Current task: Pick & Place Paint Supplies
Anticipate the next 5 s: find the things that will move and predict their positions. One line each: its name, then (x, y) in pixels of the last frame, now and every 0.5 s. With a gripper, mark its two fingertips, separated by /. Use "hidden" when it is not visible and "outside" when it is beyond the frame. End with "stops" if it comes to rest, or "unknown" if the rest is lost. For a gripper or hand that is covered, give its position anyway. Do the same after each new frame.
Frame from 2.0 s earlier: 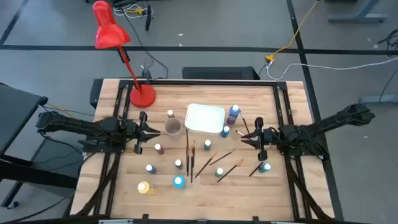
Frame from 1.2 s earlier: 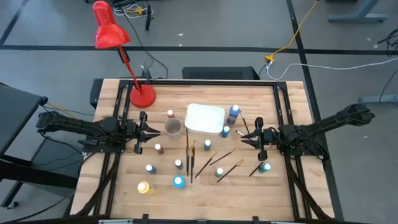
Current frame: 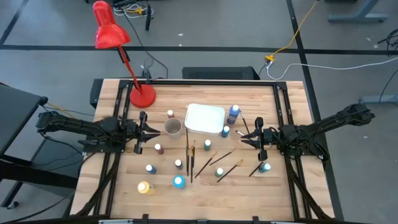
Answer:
robot's left gripper: (161, 132)/(160, 135) (161, 132)/(160, 134) (161, 132)/(160, 134) (161, 132)/(160, 135) (161, 132)/(160, 135) (161, 132)/(160, 135) (161, 132)/(160, 135) (161, 132)/(160, 134) (160, 127)/(159, 129) (159, 126)/(159, 129) (158, 116)/(159, 123)

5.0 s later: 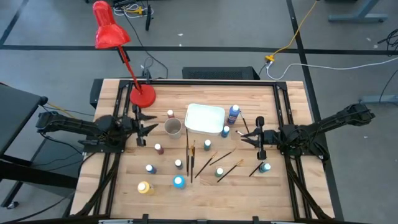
dark blue paint bottle: (233, 114) (233, 114) (233, 114) (233, 114) (233, 114) (233, 114) (230, 110) (216, 101) (205, 103) (206, 104) (209, 105)
white plastic tray: (205, 119) (205, 119) (205, 119) (205, 119) (205, 119) (205, 119) (202, 119) (196, 117) (197, 116) stops
long black paintbrush: (187, 157) (187, 157) (187, 157) (187, 157) (187, 157) (187, 157) (186, 157) (181, 158) stops
robot's left gripper: (158, 116)/(159, 123) (158, 116)/(160, 123) (157, 115)/(159, 122) (152, 110)/(154, 117) (159, 99)/(161, 106) (166, 101)/(169, 107) (165, 100)/(169, 106) stops
robot's right gripper: (241, 139)/(241, 136) (251, 149)/(249, 146) (250, 115)/(252, 112) (245, 108)/(249, 101) (233, 108)/(237, 100) (230, 110)/(234, 104) (230, 103)/(232, 100) (209, 95)/(211, 90) (201, 98)/(203, 94) (201, 98)/(205, 93) (204, 96)/(208, 90)

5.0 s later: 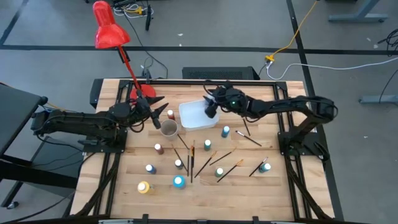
large turquoise paint bottle: (179, 182) (179, 182) (179, 182) (179, 182) (179, 182) (179, 182) (179, 181) (177, 180) (180, 178) (192, 165) (199, 131)
robot's left gripper: (165, 97)/(169, 103) (173, 128)/(171, 135) (179, 158)/(173, 165) (183, 178)/(177, 184) (189, 181)/(184, 188) (188, 183)/(182, 190) (188, 182)/(183, 189) (187, 179)/(180, 189) (184, 181)/(180, 187) (196, 167)/(193, 173) (209, 121)/(209, 126)
robot's right gripper: (204, 96)/(208, 90) (213, 98)/(217, 92) (209, 106)/(212, 100) (208, 110)/(210, 103) (207, 115)/(208, 108) (206, 119)/(208, 112) (206, 119)/(208, 112) (206, 119)/(208, 112) (206, 120)/(207, 113) (206, 120)/(207, 113) (221, 123)/(222, 116)

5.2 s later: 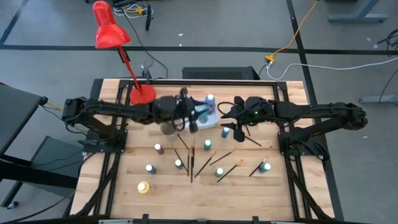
large turquoise paint bottle: (201, 113) (194, 107) (192, 110) (192, 110) (192, 111) (192, 111) (192, 111) (191, 106) (191, 99) (192, 95) (198, 104)
white plastic tray: (199, 115) (196, 111) (196, 111) (196, 111) (196, 111) (196, 111) (196, 111) (195, 109) stops
robot's left gripper: (207, 103)/(209, 109) (205, 98)/(206, 99) (204, 95)/(205, 101) (197, 100)/(200, 109) (194, 99)/(199, 108) (195, 106)/(199, 114) (195, 106)/(198, 113) (195, 101)/(198, 106) (195, 92)/(199, 97) (194, 88)/(198, 95) (200, 102)/(202, 110)
robot's right gripper: (221, 125)/(221, 118) (219, 123)/(219, 116) (219, 122)/(219, 115) (219, 122)/(219, 115) (218, 121)/(219, 114) (218, 121)/(218, 113) (218, 121)/(218, 113) (218, 121)/(219, 114) (217, 121)/(218, 114) (209, 115)/(211, 108) (210, 106)/(213, 99)

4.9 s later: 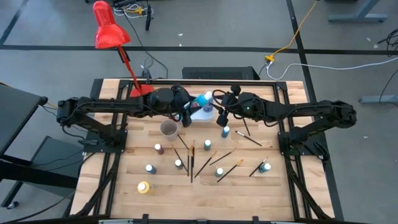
large turquoise paint bottle: (197, 103) (200, 106) (202, 108) (205, 110) (207, 110) (207, 110) (206, 110) (204, 108) (195, 107) (194, 100) (195, 100)
robot's left gripper: (199, 100)/(201, 108) (202, 101)/(204, 110) (205, 104)/(206, 113) (207, 104)/(208, 114) (210, 104)/(211, 113) (210, 103)/(211, 114) (205, 100)/(209, 112) (180, 99)/(187, 109) (172, 101)/(176, 111) stops
robot's right gripper: (210, 104)/(213, 97) (214, 110)/(215, 103) (217, 110)/(216, 102) (217, 113)/(216, 105) (215, 109)/(214, 102) (214, 108)/(214, 102) (211, 106)/(211, 101) (209, 106)/(210, 101) (190, 103)/(192, 98) (190, 93)/(193, 89) (192, 93)/(195, 89)

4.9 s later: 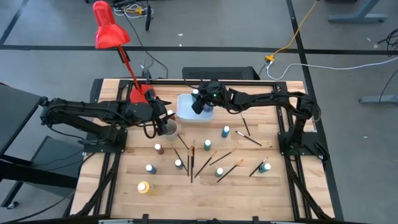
large turquoise paint bottle: (195, 100) (196, 100) (196, 100) (191, 100) (187, 98) stops
robot's left gripper: (172, 103)/(175, 113) (172, 103)/(175, 113) (172, 103)/(175, 113) (174, 104)/(178, 114) (176, 103)/(180, 113) (177, 103)/(180, 113) (177, 103)/(180, 113) (177, 103)/(180, 113) (177, 112)/(179, 122) (172, 128)/(169, 138) (159, 149)/(152, 159)
robot's right gripper: (192, 94)/(195, 90) (193, 93)/(197, 89) (193, 93)/(196, 89) (187, 94)/(189, 89) (184, 91)/(187, 87) (183, 93)/(186, 89) (183, 93)/(187, 89) (182, 94)/(186, 87) (181, 95)/(185, 88) (181, 105)/(184, 97) (180, 108)/(184, 100)

